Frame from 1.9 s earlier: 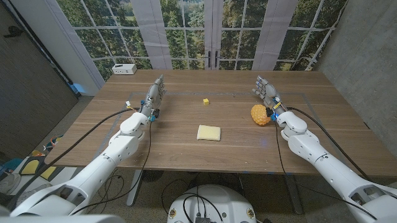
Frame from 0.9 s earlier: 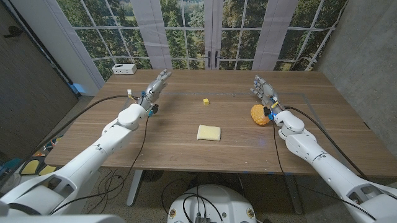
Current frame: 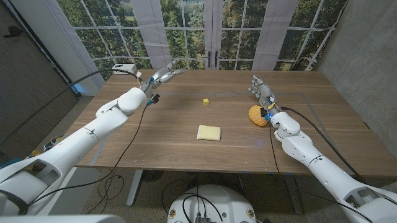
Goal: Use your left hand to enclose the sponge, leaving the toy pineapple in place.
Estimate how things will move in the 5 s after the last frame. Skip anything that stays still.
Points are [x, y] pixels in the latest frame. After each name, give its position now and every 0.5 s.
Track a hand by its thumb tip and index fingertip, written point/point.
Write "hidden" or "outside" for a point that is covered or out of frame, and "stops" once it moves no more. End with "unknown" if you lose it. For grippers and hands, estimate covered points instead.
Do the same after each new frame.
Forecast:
left robot hand: [185, 70]/[178, 59] [189, 71]/[184, 57] [191, 74]/[188, 57] [195, 78]/[195, 58] [200, 83]/[204, 60] [202, 88]/[211, 66] [203, 93]/[216, 72] [203, 99]/[220, 79] [201, 104]/[224, 88] [200, 108]/[226, 94] [198, 110]/[224, 98]
right robot hand: [256, 82]/[254, 76] [254, 80]/[252, 74] [255, 76]/[252, 70] [255, 75]/[252, 69] [255, 74]/[253, 69] [257, 74]/[254, 68] [258, 74]/[255, 68] [259, 75]/[256, 68] [260, 76]/[258, 69] [262, 77]/[259, 71] [263, 78]/[261, 72]

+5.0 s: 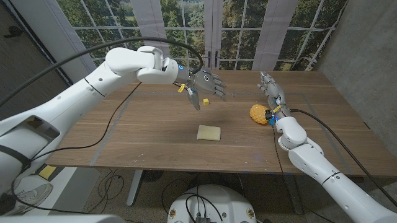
left robot hand: [198, 110]/[224, 98] [198, 115]/[225, 103] [197, 120]/[224, 108] [197, 125]/[224, 113] [195, 129]/[224, 117] [194, 133]/[221, 118] [194, 134]/[220, 121] [194, 135]/[220, 123] stops
right robot hand: [263, 78]/[261, 72] [264, 79]/[261, 73] [264, 80]/[262, 74] [264, 82]/[262, 76] [263, 84]/[261, 78] [262, 85]/[260, 80] [262, 86]/[260, 80] [261, 87]/[259, 81] [261, 87]/[259, 81] [261, 85]/[259, 79] [261, 84]/[259, 78]

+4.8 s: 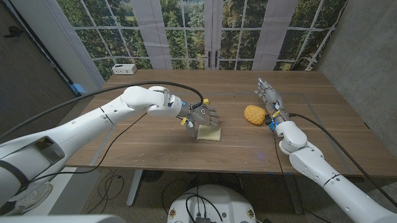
pale yellow sponge: [209, 133] [210, 132] [210, 132] [210, 132] [210, 132] [212, 132] [214, 130] [214, 123] [214, 114] [213, 107] [208, 102]
left robot hand: [194, 138]/[216, 126] [197, 136]/[221, 124] [198, 135]/[223, 123] [198, 135]/[223, 126] [198, 136]/[223, 128] [200, 135]/[224, 129] [204, 134]/[225, 128] [206, 127]/[223, 119] [206, 118]/[221, 109] [205, 113]/[219, 103] [201, 108]/[215, 98]
right robot hand: [261, 84]/[259, 78] [261, 84]/[260, 78] [263, 84]/[261, 78] [264, 85]/[263, 79] [265, 84]/[264, 79] [266, 84]/[266, 78] [268, 84]/[267, 78] [267, 83]/[267, 77] [266, 81]/[266, 75] [264, 79]/[263, 74] [262, 78]/[262, 72]

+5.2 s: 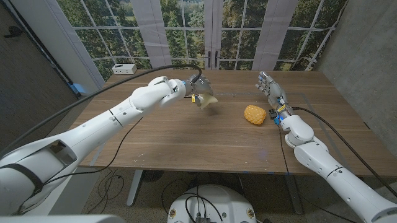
left robot hand: [199, 106]/[213, 95] [197, 103]/[210, 93] [198, 103]/[209, 93] [199, 104]/[210, 93] [199, 105]/[209, 94] [199, 106]/[209, 95] [201, 104]/[212, 93] [204, 102]/[214, 93] [204, 99]/[213, 91] [204, 96]/[211, 87] [205, 96]/[211, 87]

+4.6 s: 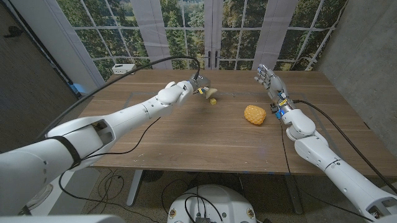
pale yellow sponge: [209, 92] [211, 93] [212, 94] [213, 97] [215, 100] [216, 102] [214, 102] [213, 101] [212, 100] [213, 94] [211, 88]
left robot hand: [204, 95]/[210, 87] [205, 96]/[211, 87] [206, 97]/[212, 87] [209, 102]/[215, 91] [211, 106]/[219, 95] [211, 108]/[219, 96] [209, 108]/[217, 96] [209, 106]/[218, 96] [207, 104]/[216, 95] [208, 97]/[213, 89] [206, 92]/[210, 83]
right robot hand: [261, 71]/[260, 64] [261, 71]/[260, 64] [261, 71]/[259, 64] [263, 72]/[262, 66] [266, 73]/[264, 67] [267, 73]/[266, 67] [267, 73]/[267, 67] [268, 74]/[268, 67] [269, 74]/[268, 68] [268, 72]/[266, 66] [267, 70]/[266, 64]

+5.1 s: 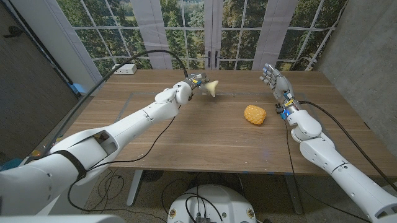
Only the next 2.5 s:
pale yellow sponge: [211, 87] [207, 85] [204, 83] [202, 81] [199, 79] [197, 77]
left robot hand: [206, 91]/[210, 82] [202, 89]/[205, 79] [200, 87]/[202, 78] [198, 85]/[200, 77] [198, 83]/[198, 76] [198, 82]/[196, 74]

